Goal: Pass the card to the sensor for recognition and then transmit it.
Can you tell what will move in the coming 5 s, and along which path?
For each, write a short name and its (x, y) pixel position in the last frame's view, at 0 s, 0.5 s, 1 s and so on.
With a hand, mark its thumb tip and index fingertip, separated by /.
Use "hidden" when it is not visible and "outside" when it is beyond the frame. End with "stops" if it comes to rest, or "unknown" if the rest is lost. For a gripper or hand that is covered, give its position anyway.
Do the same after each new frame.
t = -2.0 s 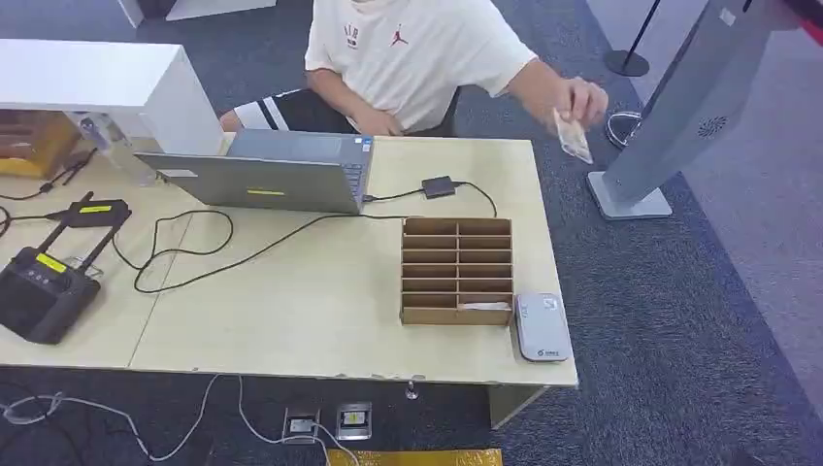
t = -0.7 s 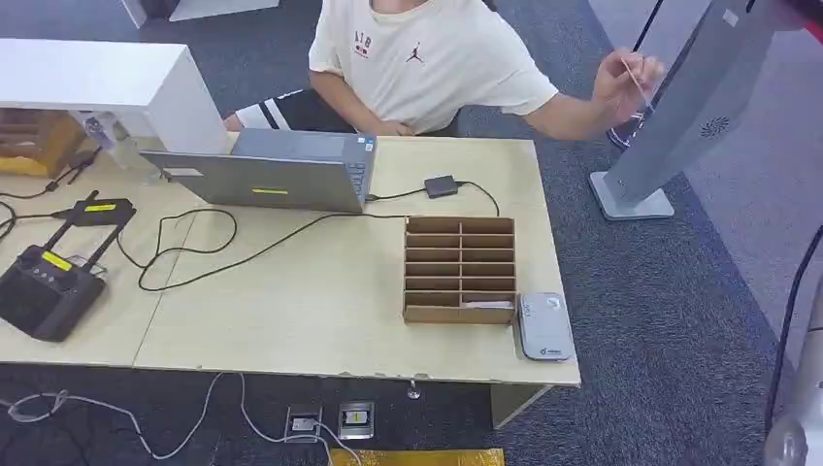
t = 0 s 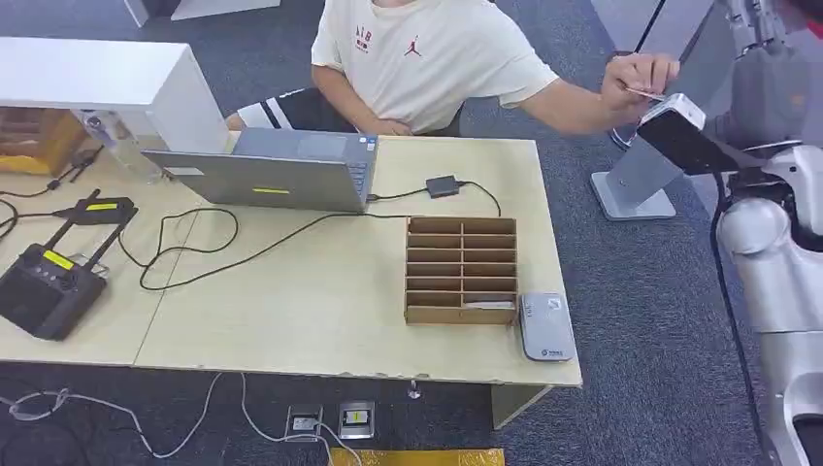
printed beige card: (647, 94) (635, 109) (624, 117) (617, 137) (605, 211) (588, 262) (570, 296) (559, 315) (557, 325) (566, 291) (611, 178)
right robot hand: (694, 116)/(733, 5) (654, 123)/(657, 60) (628, 125)/(623, 104) (619, 144)/(620, 124) (604, 220)/(602, 201) (587, 271)/(585, 250) (570, 304)/(567, 285) (559, 323)/(553, 306) (557, 333)/(549, 318) (569, 300)/(561, 285) (612, 188)/(604, 173)
human hand on the left: (406, 125)/(411, 134) (406, 125)/(411, 134) (406, 125)/(411, 134) (404, 125)/(409, 134) (400, 125)/(404, 134) (395, 126)/(400, 134) (392, 126)/(397, 134) (393, 126)/(398, 134) (395, 126)/(401, 134) (382, 129)/(383, 139) (370, 132)/(369, 144)
human hand on the right: (639, 98)/(644, 85) (611, 113)/(619, 102) (591, 123)/(583, 110) (461, 170)/(463, 177) (430, 183)/(439, 195) (424, 188)/(433, 196) (419, 192)/(428, 197) (419, 192)/(428, 197) (419, 192)/(428, 198) (423, 172)/(432, 180) (536, 144)/(542, 157)

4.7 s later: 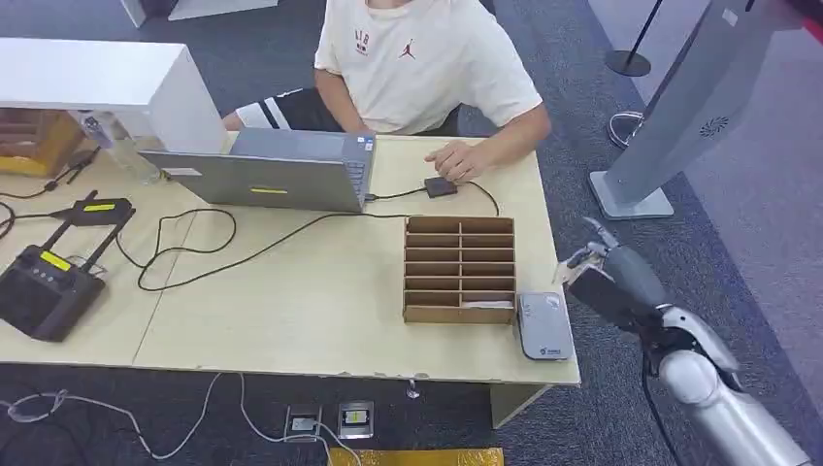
printed beige card: (574, 266) (635, 120) (564, 139) (493, 157) (422, 176) (406, 174) stops
right robot hand: (577, 275)/(570, 260) (635, 130)/(626, 115) (610, 126)/(620, 91) (584, 122)/(614, 68) (558, 118)/(608, 45) (548, 187)/(593, 104) (536, 275)/(570, 192) (526, 303)/(549, 223) (516, 316)/(530, 239) (513, 324)/(523, 249) (515, 331)/(523, 257)
human hand on the right: (427, 158)/(436, 169) (608, 134)/(613, 149) (549, 145)/(554, 158) (490, 155)/(494, 167) (431, 166)/(435, 176) (424, 167)/(429, 176) stops

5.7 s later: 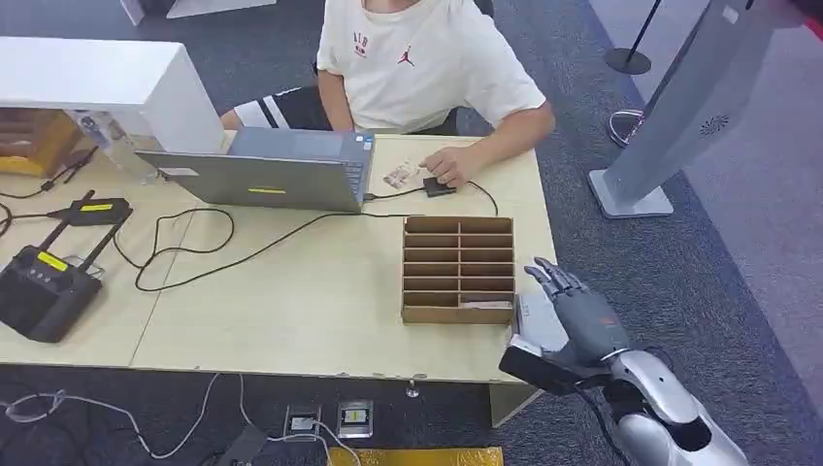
pale card: (486, 308) (486, 308) (486, 308) (486, 308) (486, 308) (486, 308) (490, 311) (494, 312) (496, 305) (515, 262) (561, 171)
right robot hand: (517, 340)/(525, 268) (510, 332)/(517, 264) (505, 330)/(513, 265) (498, 330)/(503, 265) (488, 330)/(489, 265) (484, 331)/(480, 274) (486, 329)/(481, 293) (488, 325)/(484, 299) (493, 318)/(488, 298) (517, 275)/(515, 254) (570, 180)/(572, 157)
human hand on the right: (419, 165)/(426, 174) (419, 165)/(426, 174) (419, 165)/(426, 174) (419, 165)/(426, 174) (419, 165)/(426, 174) (419, 165)/(426, 174) (419, 165)/(426, 174) (419, 166)/(426, 175) (419, 167)/(427, 175) (425, 163)/(432, 173) (455, 149)/(461, 170)

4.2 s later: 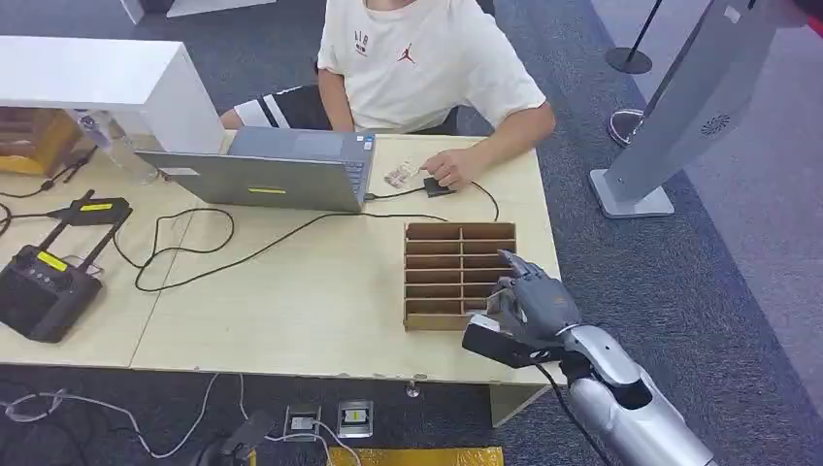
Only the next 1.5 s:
pale card: (496, 301) (528, 236) (579, 127) (566, 112)
right robot hand: (495, 315)/(490, 299) (532, 247)/(532, 224) (589, 137)/(590, 115) (575, 124)/(570, 98)
human hand on the right: (419, 167)/(427, 175) (428, 161)/(435, 172) (496, 131)/(500, 158) (570, 98)/(566, 117)

